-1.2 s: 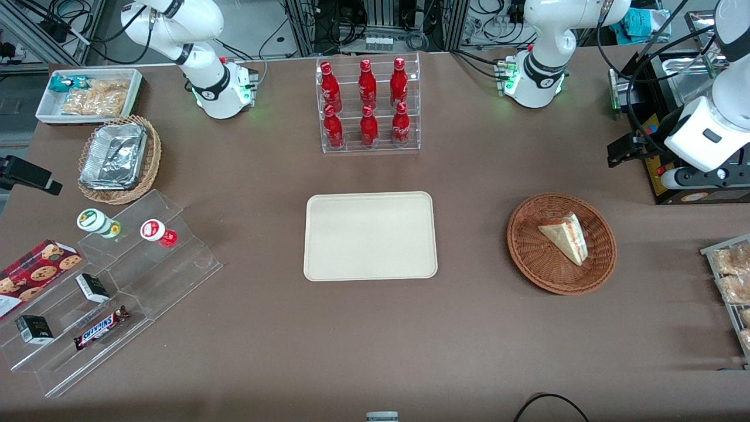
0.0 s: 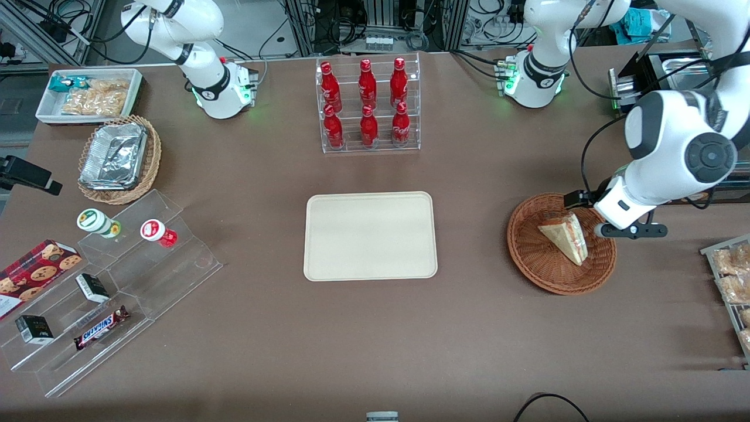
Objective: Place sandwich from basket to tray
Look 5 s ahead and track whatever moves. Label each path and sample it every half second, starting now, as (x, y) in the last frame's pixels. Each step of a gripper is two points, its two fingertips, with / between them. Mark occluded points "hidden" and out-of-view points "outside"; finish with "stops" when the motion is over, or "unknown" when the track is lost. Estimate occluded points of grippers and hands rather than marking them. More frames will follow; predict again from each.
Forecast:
wrapped triangular sandwich: (566, 238) (566, 238) (566, 238) (566, 238) (536, 240) (499, 242) (461, 244) (394, 239) (368, 234) stops
gripper: (569, 207)/(606, 207) (569, 215)/(602, 207) (569, 229)/(591, 207) (559, 241)/(575, 218) (560, 228)/(569, 218) (543, 219)/(549, 216) (464, 225)/(469, 224) (389, 224)/(394, 223) (366, 220)/(371, 219) (359, 221)/(377, 218) (356, 215)/(389, 208)

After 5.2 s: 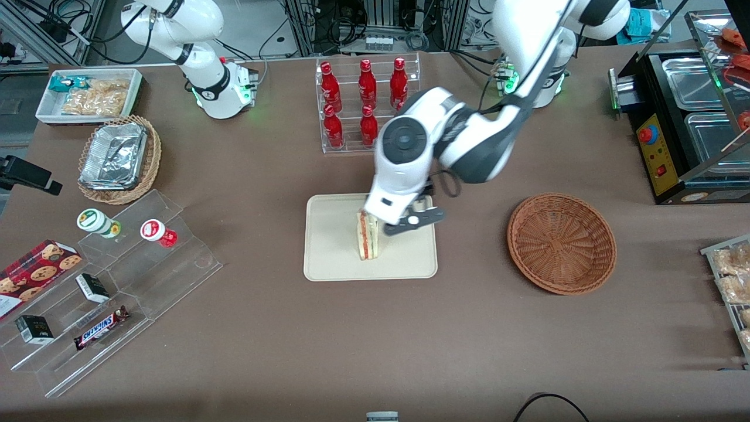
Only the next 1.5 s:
gripper: (381, 211)/(416, 200) (438, 216)/(474, 205) (501, 201)/(540, 194) (555, 174)/(597, 173)

